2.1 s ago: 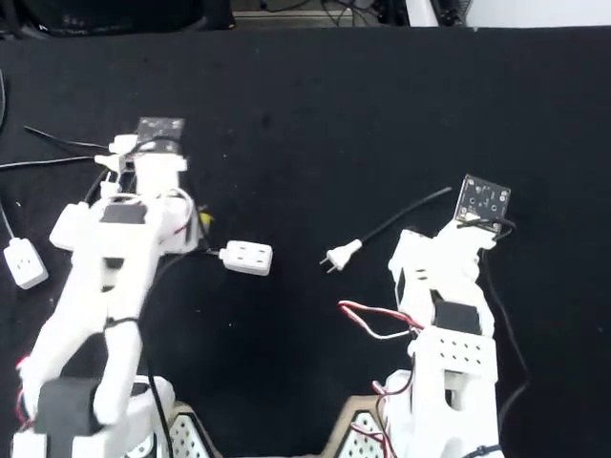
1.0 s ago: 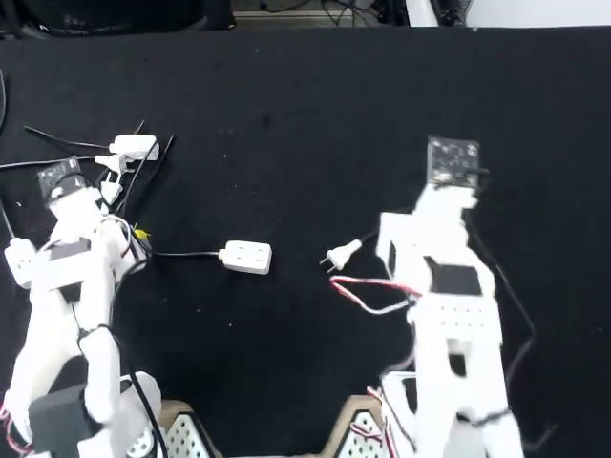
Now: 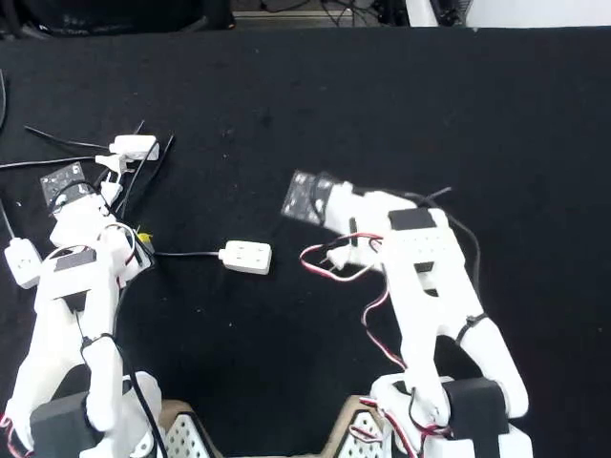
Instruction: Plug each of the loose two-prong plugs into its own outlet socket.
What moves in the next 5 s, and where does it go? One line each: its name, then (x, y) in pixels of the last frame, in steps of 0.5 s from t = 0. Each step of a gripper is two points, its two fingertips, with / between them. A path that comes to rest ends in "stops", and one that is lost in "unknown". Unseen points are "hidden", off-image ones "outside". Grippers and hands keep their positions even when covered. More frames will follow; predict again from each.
white two-prong plug with black cord: (343, 255) (343, 255) (343, 255) (344, 260) (342, 275) (332, 283) (325, 289) (325, 280) (309, 273) (274, 264) (256, 261)
left gripper: (118, 246)/(149, 237) (118, 246)/(149, 237) (118, 246)/(149, 237) (118, 246)/(149, 237) (118, 246)/(149, 237) (118, 246)/(149, 237) (118, 246)/(149, 237) (118, 246)/(150, 237) (125, 242)/(158, 234) (145, 230)/(184, 224) (159, 226)/(201, 223)
right gripper: (351, 258)/(363, 232) (351, 271)/(353, 239) (349, 268)/(348, 239) (350, 270)/(344, 250) (345, 282)/(346, 267) (333, 291)/(339, 277) (325, 297)/(332, 283) (325, 288)/(333, 275) (308, 281)/(317, 268) (272, 272)/(282, 260) (254, 270)/(265, 258)

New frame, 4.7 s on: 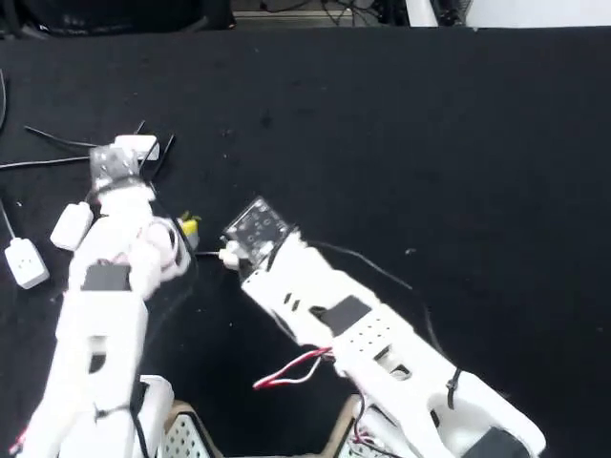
white two-prong plug with black cord: (260, 260) (254, 262) (248, 265) (273, 274) (306, 284) (332, 296) (342, 300) (343, 294) (334, 298) (332, 302) (335, 310)
left gripper: (153, 225)/(194, 220) (164, 227)/(206, 224) (174, 230)/(218, 228) (176, 231)/(220, 230) (176, 232)/(220, 231) (176, 235)/(220, 234) (176, 240)/(220, 240) stops
right gripper: (258, 268)/(268, 257) (252, 271)/(262, 259) (246, 273)/(256, 261) (271, 282)/(281, 269) (305, 292)/(314, 279) (332, 304)/(339, 290) (342, 308)/(348, 293) (343, 302)/(349, 288) (334, 305)/(341, 291) (332, 310)/(339, 296) (334, 317)/(343, 304)

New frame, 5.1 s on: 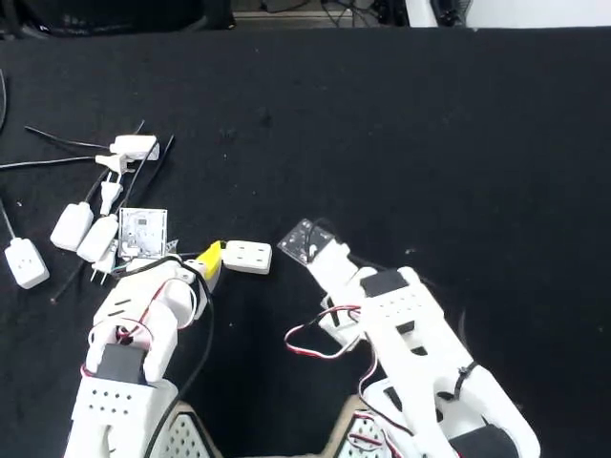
white two-prong plug with black cord: (336, 311) (331, 310) (307, 294) (266, 270) (252, 270) (256, 266) (260, 262) (270, 269) (273, 274) (276, 266) (279, 255)
left gripper: (177, 241)/(220, 241) (177, 241)/(220, 241) (177, 241)/(220, 241) (176, 240)/(220, 239) (179, 238)/(223, 237) (187, 240)/(230, 241) (195, 241)/(237, 245) (160, 236)/(202, 232) (156, 231)/(196, 224) (161, 240)/(199, 236) (164, 252)/(201, 251)
right gripper: (335, 319)/(344, 305) (330, 318)/(339, 304) (306, 302)/(315, 289) (264, 279)/(273, 267) (250, 278)/(260, 266) (253, 274)/(264, 263) (257, 271)/(268, 259) (268, 277)/(279, 265) (270, 282)/(281, 270) (272, 274)/(284, 263) (274, 262)/(287, 253)

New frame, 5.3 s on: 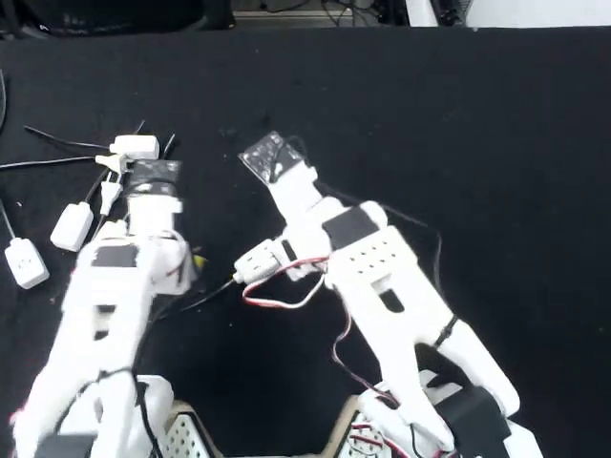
left gripper: (166, 260)/(202, 260) (129, 286)/(158, 284) (132, 289)/(158, 288) stops
right gripper: (276, 256)/(289, 247) (269, 244)/(284, 237) (271, 246)/(285, 239) (272, 248)/(286, 241) (276, 253)/(290, 246) (275, 252)/(289, 245) (272, 250)/(287, 243) (271, 249)/(285, 243) (273, 255)/(288, 248) (275, 258)/(289, 250) (278, 260)/(291, 252)

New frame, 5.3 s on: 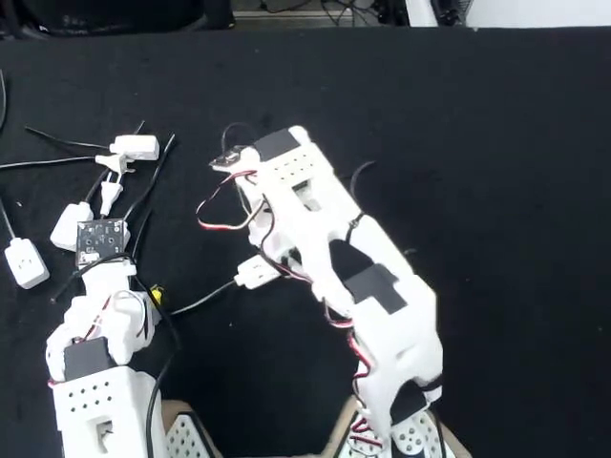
white two-prong plug with black cord: (285, 258) (301, 259) (332, 268) (343, 280) (347, 280) (315, 263) (272, 258) (235, 282) (238, 281) stops
left gripper: (133, 290)/(158, 289) (133, 290)/(158, 289) (133, 290)/(158, 289) (133, 290)/(158, 289) (132, 289)/(158, 288) (133, 265)/(166, 264) (148, 224)/(192, 223) (181, 240)/(219, 259) (178, 239)/(221, 238) stops
right gripper: (279, 261)/(292, 253) (295, 264)/(308, 254) (328, 274)/(340, 263) (340, 287)/(351, 275) (344, 288)/(355, 276) (312, 270)/(324, 259) (269, 266)/(281, 255) (233, 291)/(243, 279) (236, 290)/(246, 277) stops

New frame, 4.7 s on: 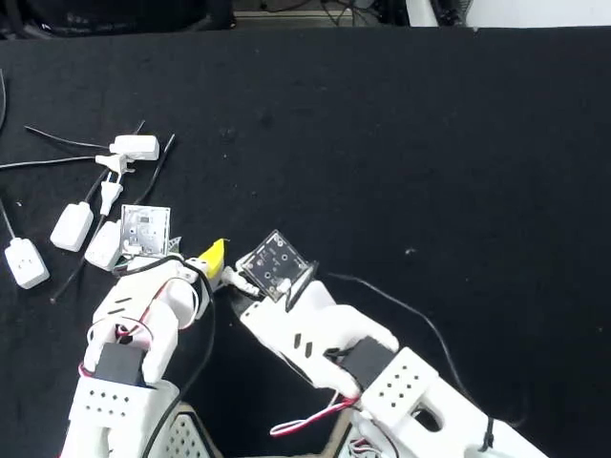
white two-prong plug with black cord: (240, 281) (241, 282) (242, 282) (243, 282) (248, 277) (274, 250) (292, 239) hidden hidden (327, 258) (325, 248)
white outlet socket with black cord: (260, 264) (260, 264) (260, 264) (260, 264) (260, 264) (260, 264) (267, 267) (284, 274) (292, 279) stops
left gripper: (180, 239)/(223, 239) (182, 241)/(225, 243) (183, 242)/(226, 244) (184, 241)/(227, 243) (181, 240)/(224, 243) (167, 247)/(208, 246) (188, 255)/(225, 257) (229, 267)/(261, 272) (206, 260)/(242, 263) (158, 300)/(189, 302) (161, 301)/(189, 302)
right gripper: (238, 292)/(247, 278) (239, 292)/(249, 278) (240, 292)/(250, 279) (241, 292)/(250, 278) (245, 287)/(255, 273) (271, 261)/(283, 249) (301, 250)/(315, 241) (333, 250)/(348, 244) (336, 254)/(351, 247) (320, 260)/(335, 254) (317, 250)/(332, 245)

